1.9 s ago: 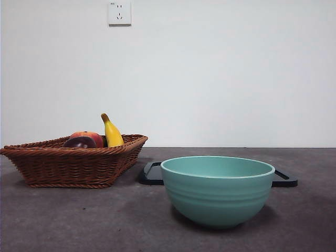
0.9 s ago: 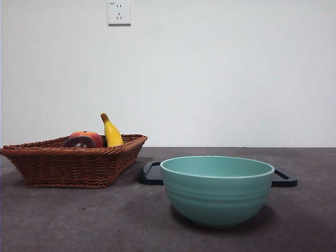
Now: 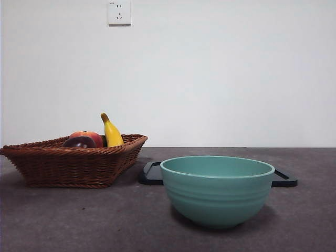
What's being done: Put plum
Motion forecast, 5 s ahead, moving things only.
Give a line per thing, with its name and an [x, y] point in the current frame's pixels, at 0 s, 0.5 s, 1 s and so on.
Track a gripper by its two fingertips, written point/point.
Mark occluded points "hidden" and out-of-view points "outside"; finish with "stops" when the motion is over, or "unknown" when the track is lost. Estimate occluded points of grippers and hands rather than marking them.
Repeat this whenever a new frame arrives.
dark purple plum: [80, 152] [80, 152] [80, 152] [80, 152] [80, 152] [80, 152] [80, 152] [81, 137] [110, 65] [186, 87] [209, 160]
left gripper: outside outside outside outside [19, 82]/[59, 59] [52, 124]/[89, 117] [61, 146]/[94, 144] [65, 136]/[97, 137] [91, 70]/[127, 57] [162, 91]/[207, 74] [188, 156]/[231, 157]

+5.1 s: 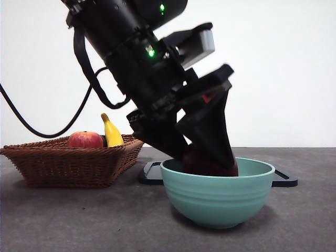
dark purple plum: [210, 169] [219, 182] [221, 182] [222, 182] [222, 182] [222, 182] [222, 182] [222, 182] [219, 175] [204, 135] [211, 129]
teal bowl: [217, 191] [217, 191] [217, 191] [217, 191] [217, 191] [217, 191] [217, 191] [217, 191] [214, 183] [200, 142] [207, 133]
left gripper: [190, 164]/[233, 167] [204, 172]/[247, 177] [209, 102]/[250, 90] outside [15, 19]/[39, 0] [13, 29]/[38, 0] [17, 21]/[41, 0] [18, 19]/[42, 0] [19, 18]/[43, 0] [26, 10]/[48, 0] [28, 8]/[50, 0]
right gripper: outside outside outside outside outside outside [280, 91]/[313, 122] [240, 157]/[264, 164] [238, 166]/[251, 165] [227, 130]/[238, 131] [231, 125]/[237, 126]

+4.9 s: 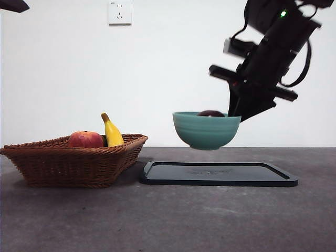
dark purple plum: [211, 125] [212, 153] stops
teal bowl: [206, 130] [208, 158] stops
left gripper: [28, 8]/[50, 0] [28, 8]/[50, 0] [31, 7]/[52, 0] [33, 7]/[52, 0] [33, 7]/[53, 0] [33, 7]/[53, 0] [51, 2]/[73, 0] [116, 31]/[145, 0] [178, 60]/[206, 37] [197, 103]/[225, 95] [201, 136]/[228, 134]
right gripper: [230, 122]/[237, 123] [231, 148]/[238, 149] [252, 62]/[269, 69] outside outside outside outside outside outside outside outside

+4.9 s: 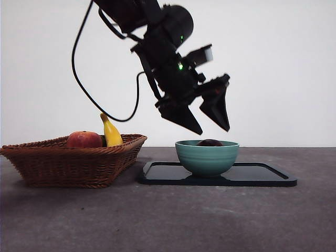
dark purple plum: [211, 154] [211, 154] [211, 154] [210, 149] [198, 100] [157, 32] [111, 35] [89, 94] [72, 133] [74, 145] [74, 149]
left gripper: [201, 133]/[228, 131] [201, 148]/[227, 148] [201, 149]/[226, 150] [200, 143]/[224, 144] [185, 94]/[212, 93] [142, 27]/[170, 21] [96, 28]/[125, 24] [75, 85]/[104, 86] [60, 125]/[88, 127] [61, 136]/[89, 139] [62, 145]/[90, 146]

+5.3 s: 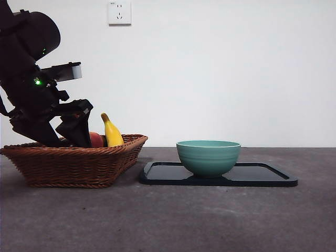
teal bowl: [209, 158] [209, 158] [209, 158] [209, 158] [209, 158] [209, 158] [209, 158] [209, 158] [209, 158] [210, 145] [219, 75]
left gripper: [62, 150]/[91, 151] [61, 103]/[90, 101] [69, 50]/[95, 27] [54, 34]/[76, 0] [44, 32]/[67, 0] stops
right gripper: outside outside outside outside outside outside [267, 28]/[292, 47] [249, 71]/[274, 84] [222, 139]/[244, 144] [234, 138]/[240, 139] [244, 68]/[252, 69]

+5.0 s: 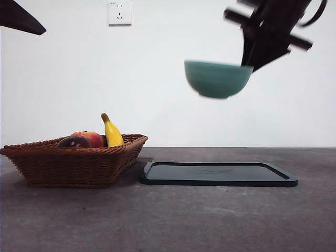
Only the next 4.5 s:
teal bowl: [218, 79] [231, 70] [218, 147] [211, 187] [213, 194] stops
left gripper: [45, 31]/[67, 0] [45, 31]/[67, 0] [45, 31]/[67, 0] [44, 33]/[66, 0] [41, 34]/[65, 0] [40, 35]/[64, 0] [40, 35]/[64, 0] [42, 25]/[57, 1] [46, 9]/[48, 3] [46, 9]/[48, 3]
right gripper: [243, 71]/[250, 72] [259, 57]/[270, 60] [246, 130]/[258, 130] [234, 145]/[250, 147] [227, 112]/[252, 118] [278, 0]/[304, 14] outside outside outside outside

